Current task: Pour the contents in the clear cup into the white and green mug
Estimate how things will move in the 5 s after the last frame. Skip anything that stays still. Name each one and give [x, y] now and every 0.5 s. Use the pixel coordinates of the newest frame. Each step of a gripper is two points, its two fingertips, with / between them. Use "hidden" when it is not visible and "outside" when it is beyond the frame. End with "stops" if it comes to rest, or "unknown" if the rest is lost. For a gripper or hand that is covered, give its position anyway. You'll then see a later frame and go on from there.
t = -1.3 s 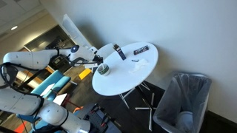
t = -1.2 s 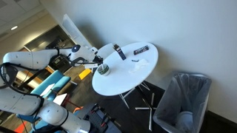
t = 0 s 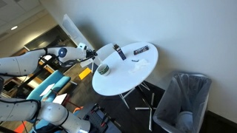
white plastic spoon: [100, 60] [97, 57] [96, 56] [95, 55] [100, 54] [111, 61] [120, 72] [111, 71] [110, 70] [114, 73] [116, 77]
gripper: [97, 55]/[96, 55] [94, 53]/[93, 53] [90, 51]/[90, 52] [90, 51]/[90, 52] [96, 49]/[96, 49] [111, 56]/[110, 56] [123, 67]/[122, 67] [116, 67]/[115, 66] [115, 65]/[115, 64] [119, 70]/[119, 70] [122, 74]/[121, 74]

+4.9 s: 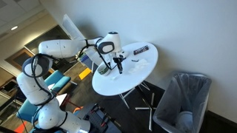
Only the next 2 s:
gripper: [121, 74]/[121, 73] [122, 76]/[122, 74] [121, 73]/[118, 69] [112, 64]/[109, 60] [105, 61]/[102, 58]

